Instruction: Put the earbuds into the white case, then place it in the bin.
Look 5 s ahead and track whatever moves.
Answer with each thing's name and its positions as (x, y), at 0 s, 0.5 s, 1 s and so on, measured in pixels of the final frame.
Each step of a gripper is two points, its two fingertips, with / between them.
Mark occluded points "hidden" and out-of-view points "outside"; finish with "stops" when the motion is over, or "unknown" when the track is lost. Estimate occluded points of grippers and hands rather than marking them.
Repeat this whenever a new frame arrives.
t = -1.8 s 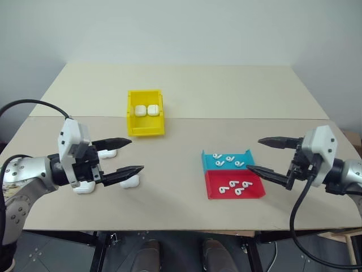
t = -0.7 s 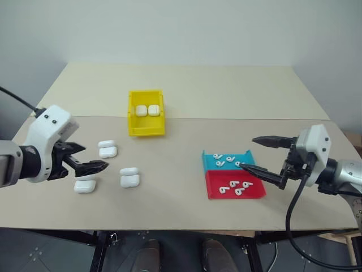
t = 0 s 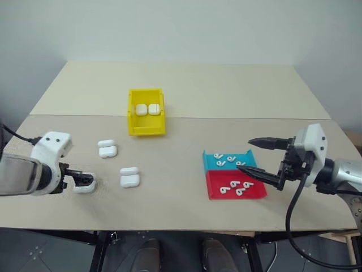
white earbud case: (84, 184) (84, 184) (83, 184) (81, 180) (77, 172) (100, 119) (156, 103) (189, 128) (195, 131) (198, 129) (198, 129)
left gripper: (83, 173)/(93, 180) (74, 180)/(94, 184) (72, 184)/(95, 186) (70, 184)/(93, 185) (67, 178)/(88, 179) (94, 125)/(114, 130) (152, 106)/(170, 124) (187, 124)/(199, 150) (193, 128)/(206, 152) (196, 126)/(210, 150) (195, 126)/(210, 150)
right gripper: (248, 142)/(236, 167) (247, 141)/(236, 165) (247, 141)/(236, 166) (247, 142)/(236, 167) (246, 142)/(236, 167) (243, 139)/(231, 163) (237, 143)/(226, 168) (238, 162)/(235, 182) (229, 176)/(231, 192) (225, 183)/(227, 193) (224, 186)/(225, 191)

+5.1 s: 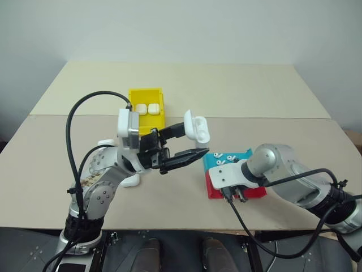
white earbud case: (197, 129) (195, 128) (198, 128) (201, 128) (202, 128) (201, 128) (195, 121) (193, 120) (190, 121) (189, 122) (188, 124)
white earbud: hidden (224, 188) (218, 154) (211, 121) (206, 113) (205, 120) (199, 115) (197, 114) (193, 114) (191, 115) (190, 117)
left gripper: (195, 126)/(209, 150) (192, 126)/(208, 149) (196, 126)/(209, 149) (199, 125)/(211, 150) (200, 126)/(211, 150) (199, 126)/(211, 150) (194, 120)/(206, 143) (191, 119)/(204, 141) (188, 119)/(203, 141) (187, 120)/(201, 142) (186, 122)/(200, 144)
right gripper: (224, 186)/(225, 191) (223, 185)/(223, 190) (216, 150)/(215, 156) (210, 114)/(206, 122) (204, 105)/(200, 114) (210, 101)/(200, 124) (228, 94)/(219, 124) (231, 118)/(229, 141) (235, 145)/(238, 159) (235, 156)/(240, 165) (235, 157)/(238, 165)

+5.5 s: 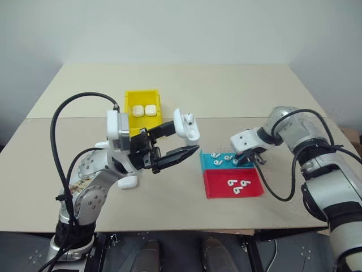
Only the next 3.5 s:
white earbud case: (187, 126) (192, 121) (197, 118) (196, 121) (197, 121) (212, 128) (205, 115) (160, 86)
white earbud: (189, 119) (195, 114) (201, 111) (199, 115) (200, 115) hidden hidden hidden
white earbud: (237, 162) (235, 124) (218, 106) (203, 122) (203, 125) hidden hidden hidden
left gripper: (184, 124)/(200, 146) (190, 120)/(204, 142) (196, 117)/(209, 139) (195, 119)/(207, 141) (195, 119)/(208, 141) (207, 122)/(220, 143) (197, 110)/(212, 128) (151, 90)/(169, 94)
right gripper: (235, 158)/(237, 165) (233, 120)/(232, 127) (217, 102)/(213, 110) (202, 116)/(198, 130) (209, 125)/(207, 143) (199, 118)/(197, 123) (218, 107)/(216, 109) (216, 107)/(214, 109)

